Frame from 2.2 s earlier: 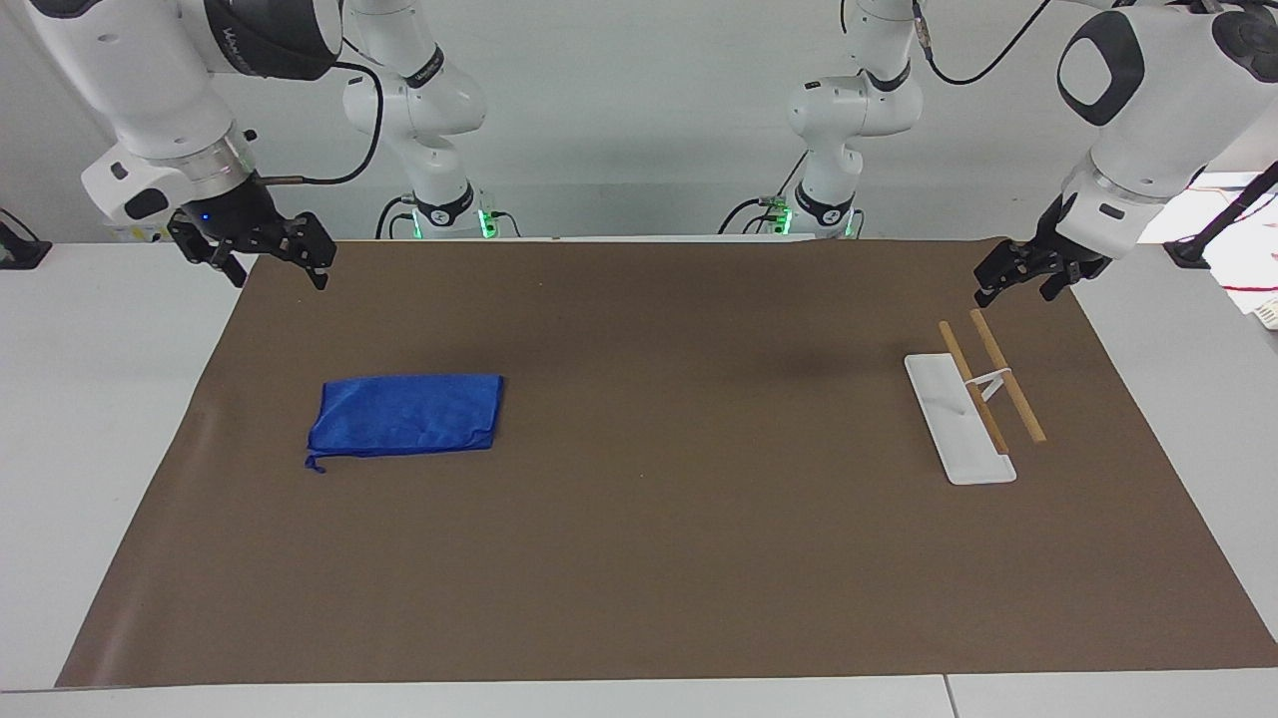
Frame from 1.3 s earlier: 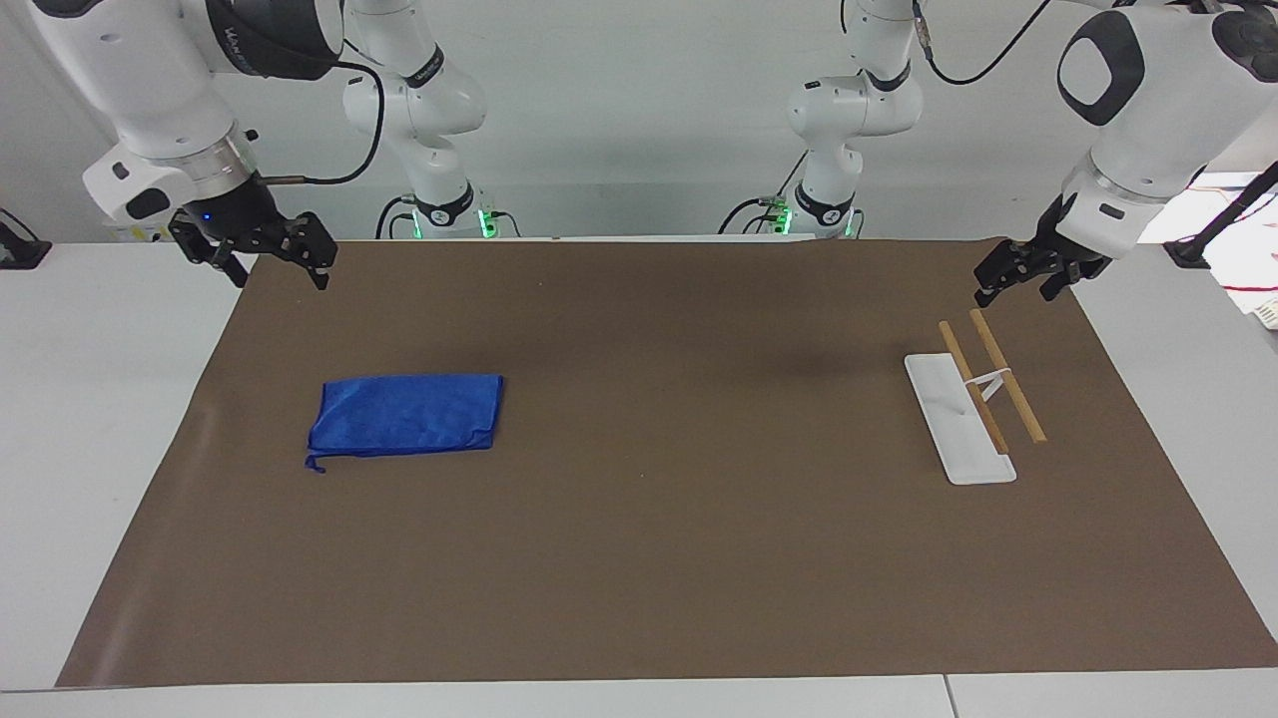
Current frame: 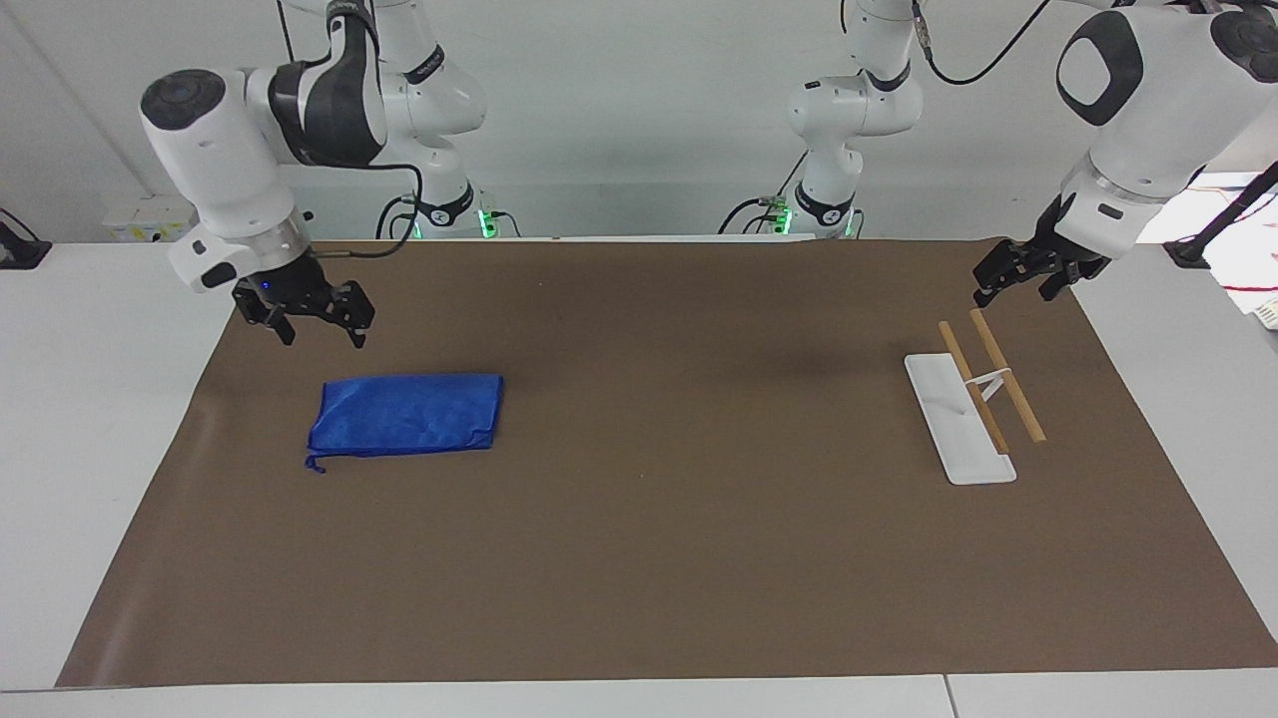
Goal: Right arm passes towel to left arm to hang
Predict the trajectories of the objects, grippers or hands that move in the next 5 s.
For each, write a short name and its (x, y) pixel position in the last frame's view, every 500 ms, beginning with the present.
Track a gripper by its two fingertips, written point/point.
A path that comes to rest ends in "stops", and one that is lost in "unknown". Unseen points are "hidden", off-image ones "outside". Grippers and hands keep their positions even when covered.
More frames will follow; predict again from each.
blue towel: (405, 415) (405, 415) (405, 415) (413, 415) (429, 416) (443, 415) (467, 405) (546, 391) (659, 380) (745, 350) (761, 341)
robot's left gripper: (983, 301)/(1044, 295) (984, 301)/(1044, 295) (984, 301)/(1044, 295) (984, 301)/(1044, 295) (984, 301)/(1044, 295) (984, 301)/(1044, 295) (984, 301)/(1044, 295) (981, 302)/(1042, 295) (924, 317)/(975, 309) (849, 348)/(874, 321) (826, 371)/(819, 324)
robot's right gripper: (289, 337)/(354, 340) (336, 403)/(394, 401) (330, 409)/(387, 400) (354, 426)/(408, 416) (390, 426)/(404, 424) (413, 415)/(421, 414) (455, 384)/(464, 383) (549, 384)/(554, 385) (659, 368)/(662, 371) (738, 334)/(741, 336) (769, 319)/(772, 321)

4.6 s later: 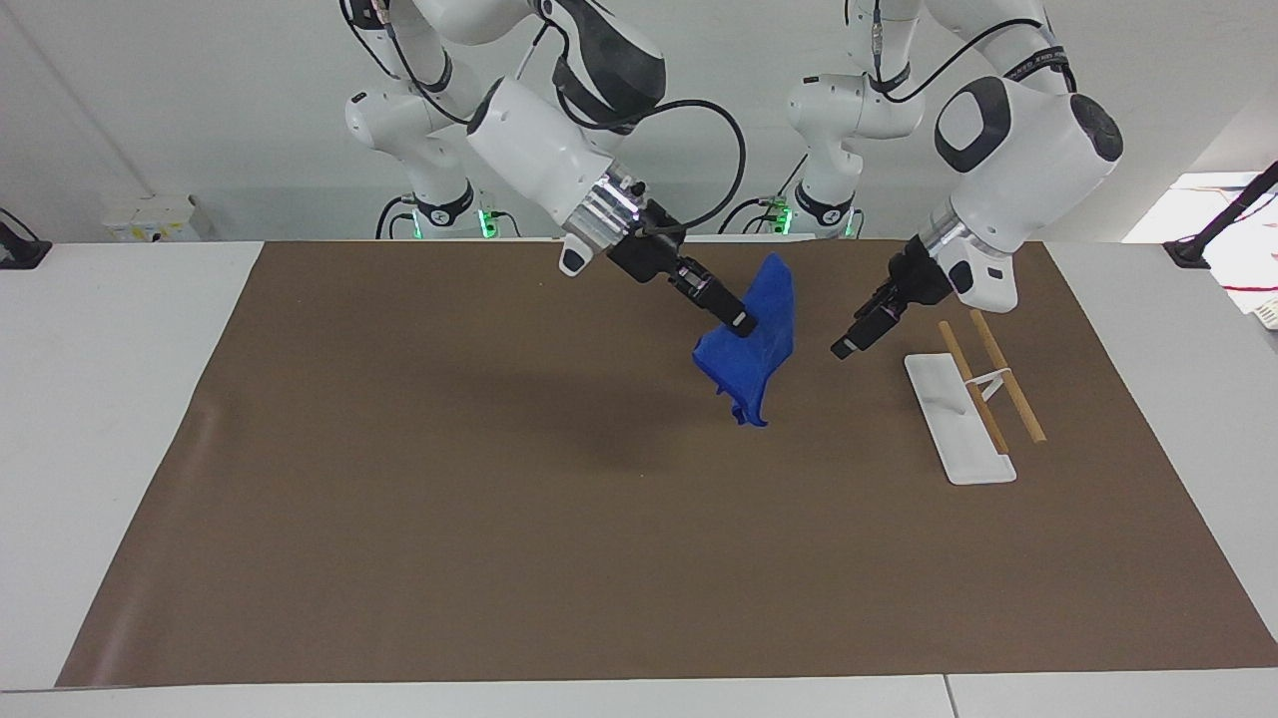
blue towel: (751, 343) (763, 340) (776, 335) (779, 333) (781, 345) (800, 369) (865, 398) (898, 385) (964, 388) (1005, 390) (1004, 392)
robot's left gripper: (838, 354)/(857, 322) (825, 372)/(815, 324) (808, 375)/(790, 323) (800, 378)/(782, 336) (799, 362)/(799, 361) (824, 364)/(823, 363) (890, 362)/(890, 362) (937, 363)/(937, 363) (1020, 361)/(1020, 360) (1095, 362)/(1095, 361) (1099, 367)/(1098, 366)
robot's right gripper: (749, 329)/(752, 331) (767, 321)/(771, 322) (773, 321)/(776, 324) (777, 319)/(780, 321) (775, 320)/(778, 322) (733, 344)/(749, 347) (564, 425)/(606, 421) (413, 418)/(475, 417) (309, 339)/(375, 348) (265, 274)/(335, 281) (265, 280)/(334, 288)

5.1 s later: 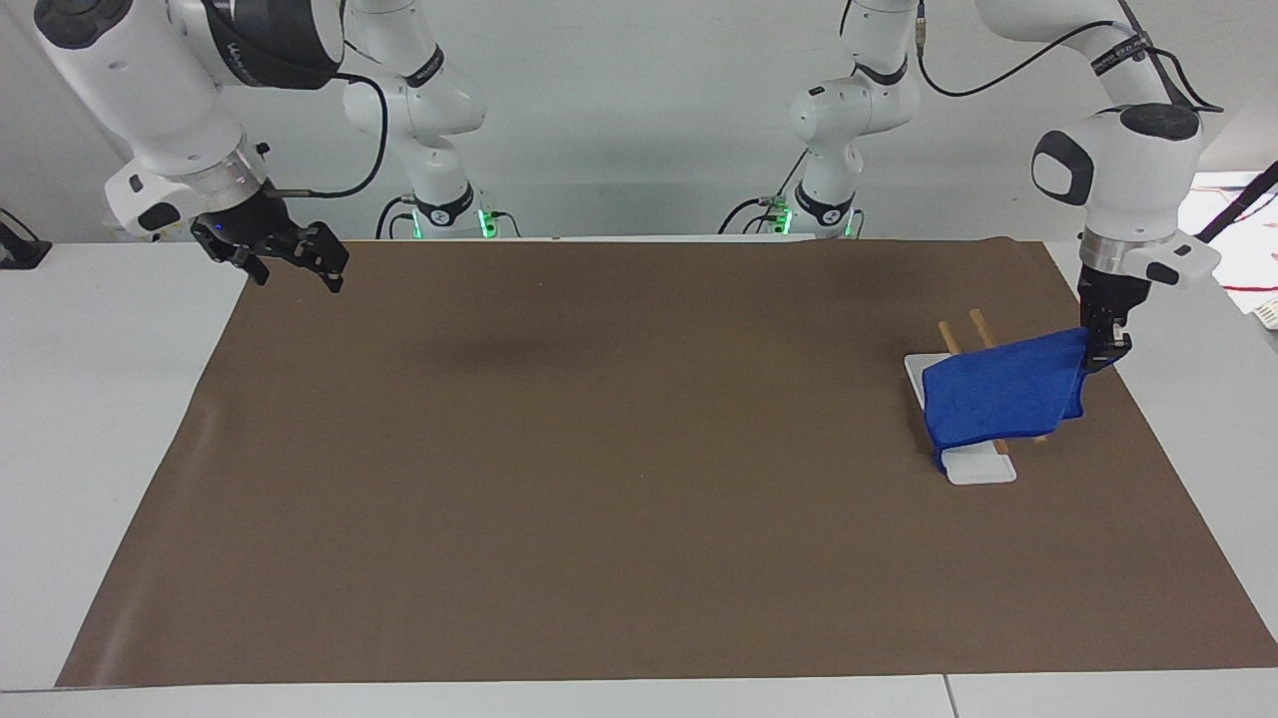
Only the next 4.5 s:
robot's left gripper: (1095, 367)/(1095, 366) (1089, 368)/(1086, 360) (1109, 377)/(1089, 339) (1104, 381)/(1092, 338) (1013, 387)/(1033, 350) (962, 338)/(1013, 321) (950, 300)/(1010, 295) (957, 298)/(1017, 293) (971, 298)/(1032, 291) (978, 304)/(1045, 303)

